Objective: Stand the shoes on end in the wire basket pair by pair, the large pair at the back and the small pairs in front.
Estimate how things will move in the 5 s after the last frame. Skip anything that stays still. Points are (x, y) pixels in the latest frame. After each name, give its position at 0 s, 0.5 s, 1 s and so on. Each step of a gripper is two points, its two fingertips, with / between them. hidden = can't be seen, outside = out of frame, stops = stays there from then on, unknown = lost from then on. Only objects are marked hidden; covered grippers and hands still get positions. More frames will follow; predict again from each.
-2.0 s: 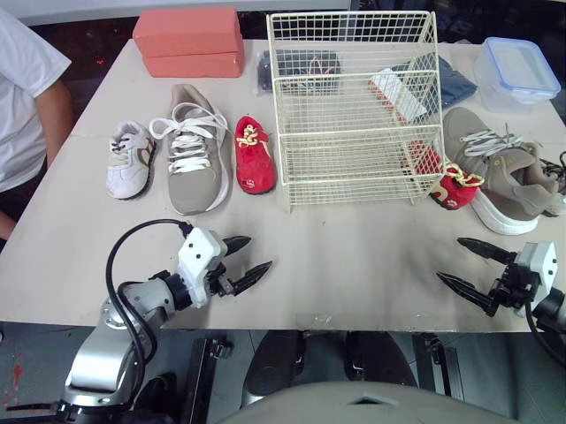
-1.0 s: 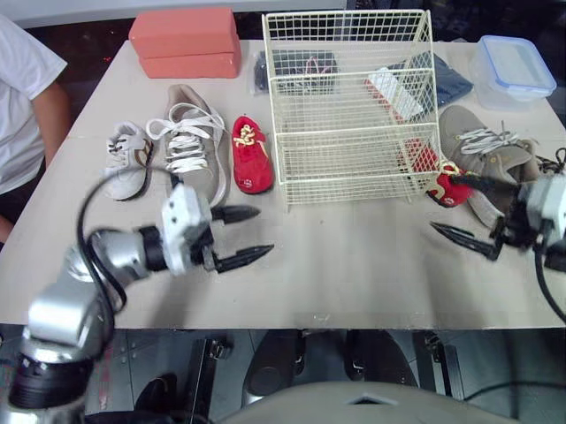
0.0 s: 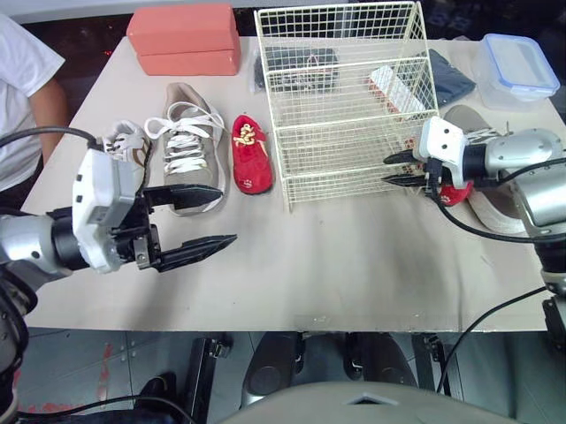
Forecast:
cream wire basket: (348, 104) (334, 109) (338, 106) (350, 101) (351, 100) (353, 99) (354, 98) (351, 98) (349, 97) stops
large grey sneaker: (498, 171) (498, 171) (498, 171) (498, 171) (498, 171) (498, 171) (498, 171) (496, 170) (507, 134) (540, 46) (457, 72)
left gripper: (223, 193)/(237, 236) (208, 180)/(220, 223) (211, 174)/(222, 218) (211, 170)/(222, 215) (207, 165)/(220, 211) (220, 157)/(235, 200) (236, 152)/(251, 193) (264, 157)/(272, 201) (285, 157)/(288, 203) (294, 148)/(298, 197) (255, 86)/(252, 139)
right gripper: (383, 162)/(381, 179) (369, 169)/(366, 187) (376, 167)/(369, 194) (376, 171)/(375, 180) (388, 169)/(385, 183) (415, 160)/(406, 193) (445, 158)/(432, 201) (490, 185)/(478, 197) (517, 201)/(506, 195) outside (504, 102)/(497, 97)

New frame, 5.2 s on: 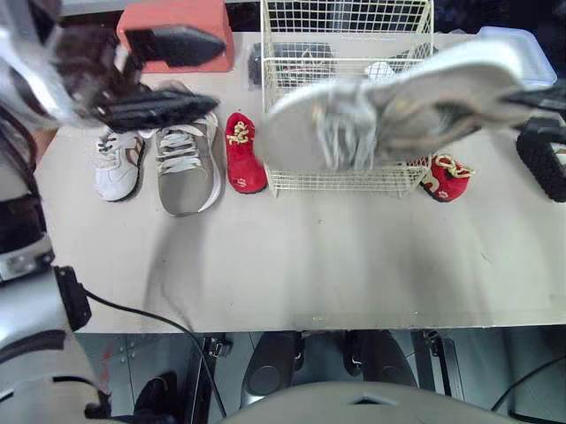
large grey sneaker: (394, 113) (372, 141) (351, 169) (357, 166) (369, 145) (380, 110) (381, 113) (386, 117) (403, 67) (420, 3) (411, 26)
left gripper: (225, 46)/(219, 102) (267, 99)/(264, 141) (308, 152)/(309, 180) (321, 161)/(324, 180) (326, 147)/(331, 162) (328, 118)/(334, 132) (330, 123)/(336, 137) (327, 117)/(332, 147) (293, 69)/(312, 111) (251, 14)/(289, 56) (257, 15)/(296, 55)
right gripper: (504, 102)/(497, 97) (466, 126)/(459, 126) (429, 149)/(421, 154) (446, 96)/(432, 149) (467, 68)/(454, 140) (471, 109)/(478, 138) (426, 104)/(426, 109) (417, 111)/(411, 111) outside outside (430, 13)/(428, 23)

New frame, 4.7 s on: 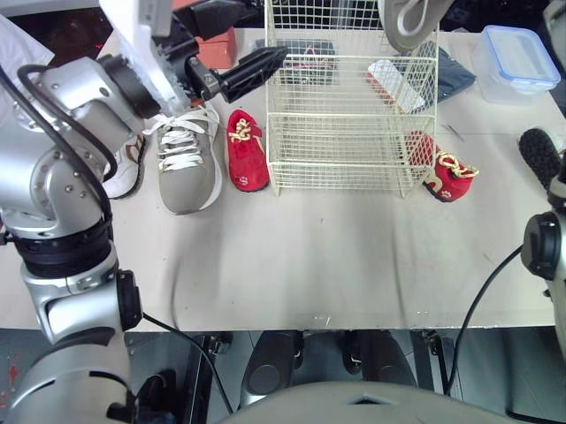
large grey sneaker: (419, 4) (405, 40) (398, 43) (392, 44) (387, 44) (394, 44) (394, 44) (394, 44) (394, 44) (397, 43) (402, 42)
large grey sneaker: (188, 148) (188, 148) (188, 148) (188, 148) (188, 148) (188, 148) (187, 146) (187, 144) (181, 145) (210, 80) (248, 0)
left gripper: (248, 9)/(288, 49) (263, 19)/(302, 58) (264, 26)/(303, 67) (231, 46)/(271, 77) (148, 83)/(187, 92) (141, 143)/(154, 141) (161, 147)/(171, 142) (168, 146)/(178, 141) (162, 147)/(170, 143) outside outside
right gripper: outside (430, 13)/(428, 23) (443, 5)/(428, 23) (439, 20)/(417, 50) (409, 69)/(389, 118) (400, 92)/(381, 152) (389, 98)/(369, 165) (391, 101)/(369, 164) (392, 102)/(370, 163) (402, 58)/(372, 115) (414, 2)/(374, 55)

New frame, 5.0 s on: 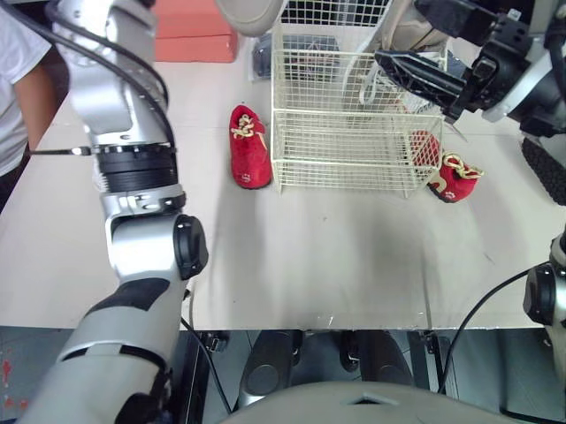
large grey sneaker: (248, 0) (290, 0) (321, 2) (329, 4) (331, 13) (333, 22) (334, 37) (327, 39) (323, 41) stops
left gripper: outside outside outside outside outside (305, 0)/(325, 0) (309, 2)/(347, 19) (296, 8)/(336, 50) (297, 82)/(317, 133) (294, 117)/(302, 174) (298, 136)/(299, 191)
right gripper: (414, 2)/(374, 55) (461, 0)/(413, 21) (463, 0)/(415, 25) (460, 0)/(415, 34) (462, 0)/(416, 34) (464, 0)/(417, 34) (464, 0)/(417, 35) (468, 17)/(416, 50) (491, 128)/(450, 150) (484, 182)/(455, 197) (463, 176)/(450, 182)

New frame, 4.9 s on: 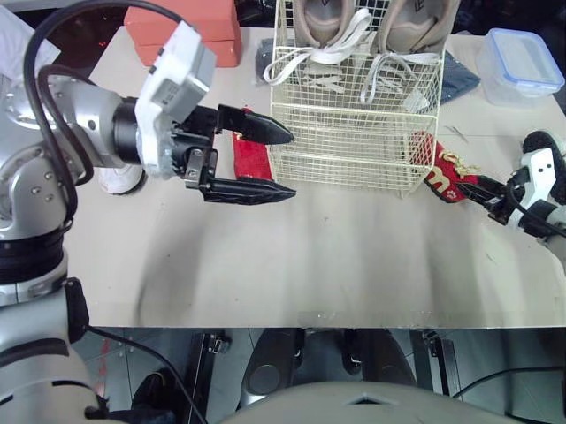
small red shoe: (443, 168) (407, 171) (370, 174) (366, 157) (383, 126) (400, 95) (402, 102) (428, 23) (409, 94) (399, 107) (403, 107)
left gripper: (294, 138)/(296, 193) (313, 129)/(310, 184) (331, 121)/(323, 176) (347, 110)/(343, 157) (363, 97)/(368, 131) (378, 85)/(394, 106) (371, 87)/(386, 127) (301, 72)/(321, 117) (307, 66)/(333, 106) (255, 52)/(287, 80) (236, 124)/(253, 123)
right gripper: (469, 177)/(455, 184) (440, 175)/(430, 175) (411, 173)/(405, 167) (408, 151)/(400, 149) (420, 116)/(409, 125) (433, 81)/(418, 101) (431, 86)/(421, 99) (473, 0)/(464, 2) (433, 82)/(424, 107) (456, 93)/(420, 118) (428, 115)/(400, 163)

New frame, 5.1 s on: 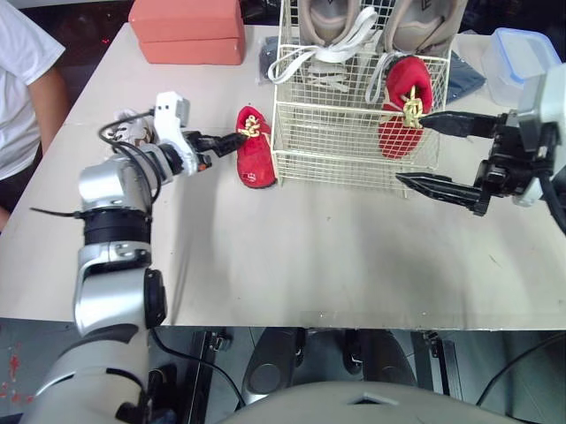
large grey sneaker: (410, 42) (410, 42) (417, 42) (417, 42) (417, 42) (416, 42) (412, 43) (403, 44) (406, 45) (409, 45) (399, 45)
small red shoe: (404, 107) (404, 107) (404, 107) (404, 107) (404, 107) (404, 107) (402, 107) (395, 108) (398, 108) (400, 108) (392, 108)
small red shoe: (255, 148) (256, 140) (230, 3) (313, 5) (329, 29) (337, 32) (341, 50) (339, 78) (341, 90) (342, 92) (334, 92)
left gripper: (235, 142)/(248, 135) (245, 143)/(254, 139) (193, 0)/(208, 0) (276, 0)/(290, 0) (294, 10)/(308, 25) (307, 11)/(318, 34) (316, 37)/(324, 57) (305, 64)/(328, 94) (286, 82)/(321, 121) (288, 62)/(320, 104) (309, 46)/(334, 98)
right gripper: (418, 121)/(395, 175) (412, 110)/(386, 167) (408, 81)/(377, 126) (430, 64)/(394, 99) (453, 59)/(412, 92) (459, 58)/(418, 90) (461, 57)/(420, 89) (463, 57)/(422, 89) (469, 63)/(428, 94) (532, 85)/(487, 100) outside

